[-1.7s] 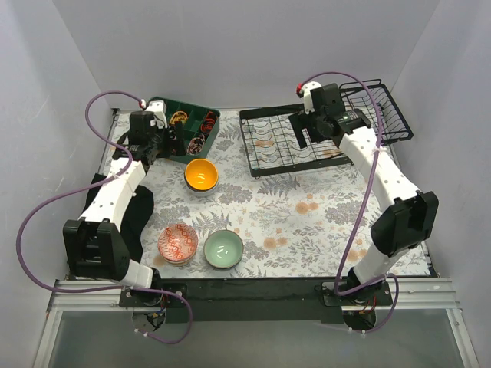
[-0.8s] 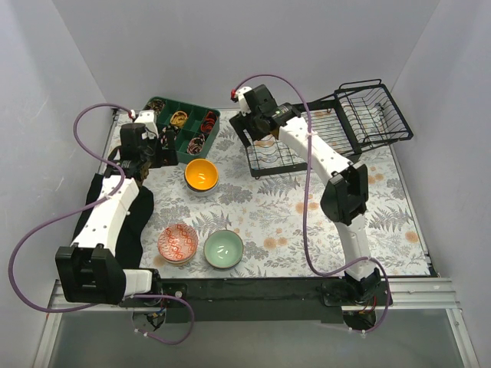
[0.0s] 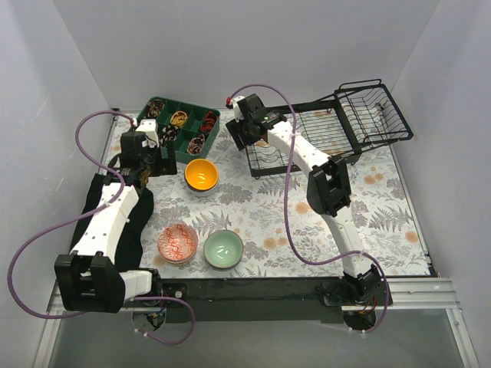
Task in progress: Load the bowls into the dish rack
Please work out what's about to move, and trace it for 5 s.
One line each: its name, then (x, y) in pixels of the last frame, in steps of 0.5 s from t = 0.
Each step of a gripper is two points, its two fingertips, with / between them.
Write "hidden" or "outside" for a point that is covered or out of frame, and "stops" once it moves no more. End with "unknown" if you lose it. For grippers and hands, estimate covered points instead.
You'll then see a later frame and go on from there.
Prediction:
black wire dish rack: (325, 132) (325, 132) (325, 132) (325, 132) (324, 134) (317, 142) (310, 151) (310, 156) (304, 163) (291, 164) (283, 159)
robot's left gripper: (146, 165)/(174, 164) (145, 167)/(173, 165) (145, 166)/(173, 165) (145, 167)/(173, 166) (148, 171)/(175, 170) (151, 168)/(178, 170) (154, 170)/(180, 175) (147, 168)/(175, 175) (149, 171)/(176, 178) (152, 174)/(179, 182) (153, 175)/(180, 184)
robot's right gripper: (238, 146)/(252, 138) (238, 149)/(250, 142) (240, 148)/(249, 143) (244, 152)/(250, 149) (250, 162)/(252, 160) (245, 185)/(247, 183) (255, 210)/(256, 207) (286, 223)/(287, 220) (306, 237)/(306, 234) (311, 241)/(310, 238) (305, 230)/(305, 227)

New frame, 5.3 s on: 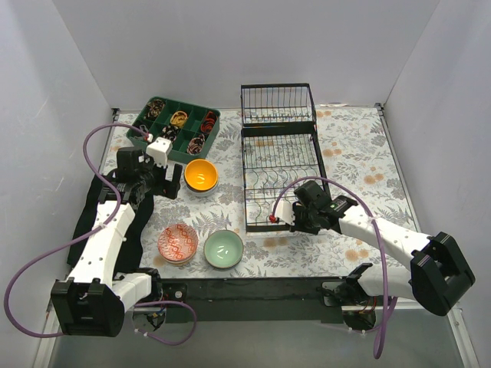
blue zigzag bowl with red patterned inside: (177, 242) (177, 242) (177, 242) (177, 242) (177, 242) (177, 242) (177, 242) (177, 242) (179, 239) (188, 225) (216, 196)
robot's left gripper: (154, 177)/(180, 186) (159, 177)/(184, 187) (170, 175)/(192, 188) (179, 181)/(195, 198) (189, 232)/(199, 249) (187, 247)/(195, 257) (185, 250)/(191, 257) (188, 252)/(193, 259) (189, 255)/(190, 257) (193, 240)/(194, 241) (201, 218)/(202, 220)
robot's right gripper: (301, 227)/(302, 225) (299, 225)/(300, 222) (296, 220)/(297, 218) (298, 214)/(307, 191) (304, 218)/(315, 196) (308, 219)/(319, 198) stops

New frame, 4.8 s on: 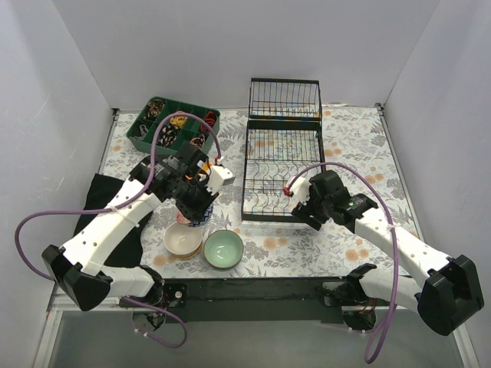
blue zigzag bowl with red patterned inside: (195, 211) (242, 179) (289, 151) (315, 151) (320, 152) (317, 159) (315, 162) (313, 162) (310, 163) (313, 163) (314, 163)
robot's left gripper: (201, 218)/(202, 220) (242, 177)/(244, 178) (293, 157)/(294, 158) (314, 153)/(315, 153) (315, 150)/(316, 149) (312, 156)/(313, 155) (311, 158)/(311, 158) (308, 158)/(309, 158) (307, 161)/(307, 160) (302, 164)/(308, 162) (273, 140)/(283, 145)
robot's right gripper: (309, 218)/(320, 197) (343, 168)/(371, 159) (370, 168)/(400, 169) (373, 178)/(403, 179) (374, 182)/(404, 183) (374, 184)/(404, 184) (373, 184)/(402, 184) (371, 185)/(400, 185) (369, 189)/(397, 189) (369, 190)/(397, 190) (361, 184)/(389, 181)

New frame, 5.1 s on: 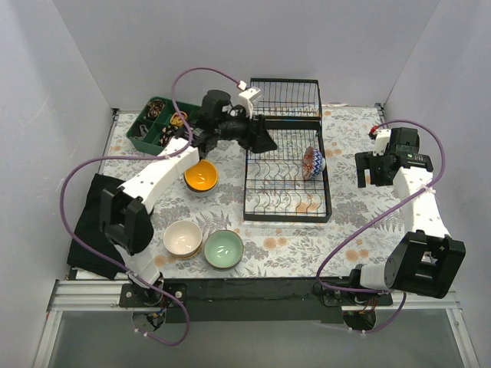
beige bowl with white inside: (183, 238) (183, 238) (183, 238) (183, 238) (183, 237) (191, 225) (242, 177) (278, 157) (293, 159) (299, 161) (303, 162)
robot's left gripper: (268, 140)/(278, 147) (204, 208)/(209, 222) (177, 238)/(177, 254) (179, 242)/(179, 256) (182, 246)/(181, 253) (185, 237)/(185, 239) (239, 180)/(240, 182) (285, 157)/(285, 157) (292, 159)/(292, 159) (298, 157)/(299, 156) (299, 156)/(299, 156)
robot's right gripper: (360, 184)/(386, 181) (350, 183)/(375, 177) (349, 183)/(373, 177) (349, 184)/(374, 178) (350, 184)/(374, 178) (350, 184)/(374, 178) (354, 184)/(379, 179) (366, 178)/(393, 173) (372, 184)/(400, 179) (372, 186)/(400, 182) (371, 189)/(398, 185)

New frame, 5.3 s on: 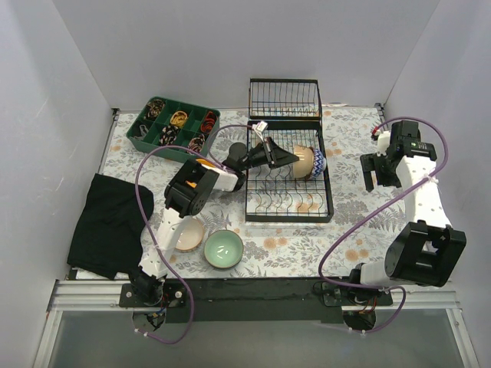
white bowl with dark stripes: (186, 234) (186, 234) (186, 234) (186, 234) (186, 234) hidden hidden hidden (224, 176) (266, 156) (276, 160)
robot's left gripper: (299, 159)/(299, 159) (297, 157)/(297, 157) (291, 164)/(294, 159) (264, 159)/(277, 159) (204, 208)/(212, 225) (182, 236)/(187, 252) (188, 242)/(189, 247) (185, 245)/(185, 246) (233, 183)/(234, 184) (275, 159)/(275, 160) (277, 158)/(278, 158)
robot's right gripper: (370, 189)/(397, 186) (369, 188)/(396, 184) (366, 186)/(393, 183) (362, 176)/(388, 173) (359, 172)/(386, 166) (357, 175)/(383, 169) (356, 178)/(383, 173) (356, 178)/(383, 173) (360, 177)/(388, 174) (369, 172)/(399, 170) (373, 177)/(403, 176)

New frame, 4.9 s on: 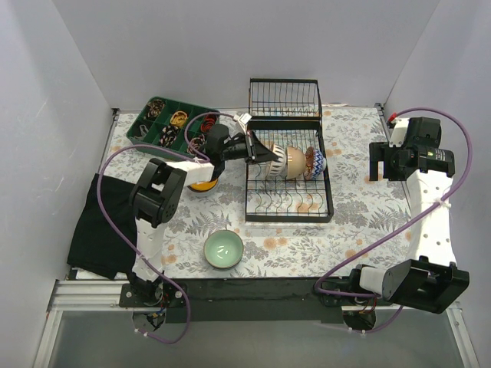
robot's left gripper: (278, 158)/(278, 157) (281, 156)/(281, 155) (282, 156)/(282, 156) (275, 155)/(277, 152) (256, 149)/(271, 145) (224, 151)/(236, 165) (224, 250)/(220, 264) (223, 258)/(219, 273) (224, 257)/(221, 271) (224, 263)/(223, 270) (225, 258)/(225, 260)
robot's right gripper: (372, 176)/(402, 175) (375, 176)/(404, 175) (373, 180)/(402, 178) (371, 177)/(399, 175) (366, 169)/(393, 169) (364, 167)/(391, 163) (361, 184)/(388, 177) (363, 184)/(390, 177) (362, 185)/(389, 178) (361, 188)/(388, 182) (361, 188)/(387, 182)

